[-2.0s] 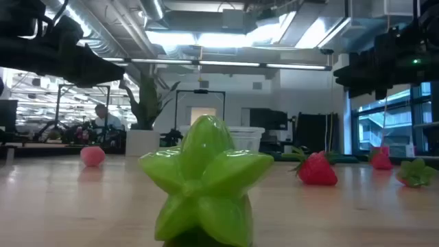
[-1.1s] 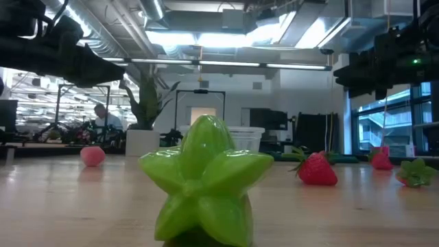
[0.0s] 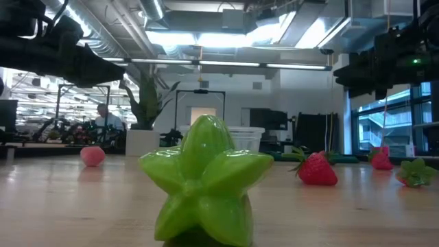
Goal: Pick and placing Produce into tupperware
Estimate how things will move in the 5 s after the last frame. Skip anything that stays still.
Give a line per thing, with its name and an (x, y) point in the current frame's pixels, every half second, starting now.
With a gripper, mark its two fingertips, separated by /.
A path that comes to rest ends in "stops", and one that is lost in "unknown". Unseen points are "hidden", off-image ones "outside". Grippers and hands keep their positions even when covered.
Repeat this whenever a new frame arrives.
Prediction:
robot's right gripper: (333, 74)/(335, 81) (333, 74)/(335, 81) (333, 73)/(335, 82) (334, 60)/(335, 78) (328, 59)/(333, 72) (306, 110)/(315, 110) (313, 144)/(325, 143) (314, 155)/(325, 154) (319, 169)/(329, 167) (321, 167)/(327, 166) (304, 157)/(310, 157)

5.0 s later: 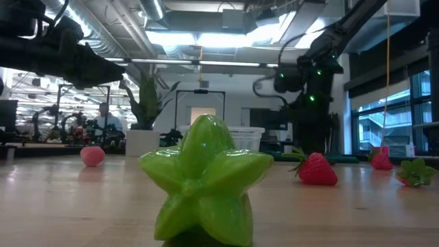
small red strawberry: hidden (252, 93) (228, 106) hidden hidden hidden hidden hidden hidden hidden hidden
robot's right gripper: (304, 157)/(310, 157) (245, 93)/(249, 98) (222, 109)/(226, 113) (225, 148)/(229, 150) (224, 145)/(229, 148) (222, 92)/(226, 98) (271, 83)/(275, 87) (335, 137)/(331, 138) (334, 158)/(330, 156) (329, 156)/(326, 153) (330, 163)/(327, 160)

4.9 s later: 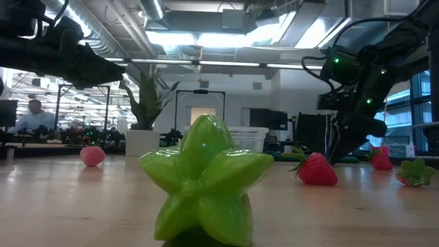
robot's right gripper: (331, 161)/(328, 158) (330, 169)/(328, 166) (335, 171)/(334, 169) (333, 169)/(332, 168) (304, 144)/(304, 144) (248, 62)/(249, 64) (225, 97)/(226, 99) (226, 125)/(227, 126) (227, 125)/(227, 126) (227, 125)/(227, 126) (236, 135)/(236, 135)

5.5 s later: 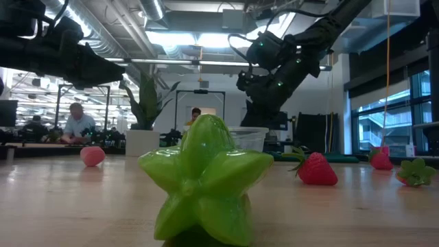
red strawberry: (381, 160) (381, 160) (381, 160) (381, 160) (381, 160) (381, 160) (381, 160) (382, 160) (380, 156) (292, 76) (255, 90)
robot's right gripper: (237, 136)/(239, 137) (257, 53)/(258, 58) (330, 81)/(333, 84) (374, 123)/(386, 124) (371, 152)/(390, 154) (362, 164)/(382, 167) (373, 169)/(385, 170) (376, 170)/(384, 170) (367, 163)/(376, 165) (280, 77)/(286, 85) (230, 37)/(235, 44)

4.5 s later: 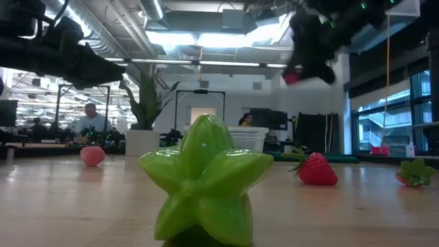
red strawberry: (292, 76) (255, 90) (226, 102) hidden hidden hidden hidden hidden hidden hidden hidden
robot's right gripper: (280, 77)/(286, 85) (230, 37)/(235, 44) (217, 119)/(222, 122) (218, 140)/(223, 143) (220, 135)/(227, 139) (266, 54)/(265, 66) (361, 87)/(335, 98) (429, 100)/(371, 106) (437, 150)/(375, 147) outside/(393, 180) outside/(402, 187)

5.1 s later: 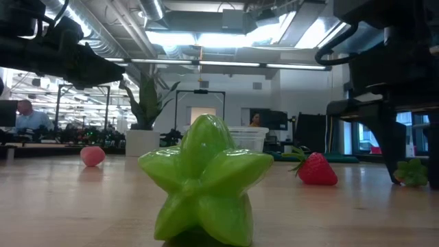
strawberry with broad green leaves: (412, 173) (411, 173) (297, 75) (257, 90) (233, 99) hidden hidden hidden hidden hidden hidden
robot's right gripper: outside/(404, 187) (436, 186)/(404, 182) (302, 89)/(292, 88) (223, 52)/(224, 52) (232, 122)/(233, 122) (234, 138)/(236, 137) (237, 121)/(238, 121) (251, 43)/(247, 55) (266, 38)/(254, 57) (296, 82)/(275, 102) (316, 159)/(296, 155)

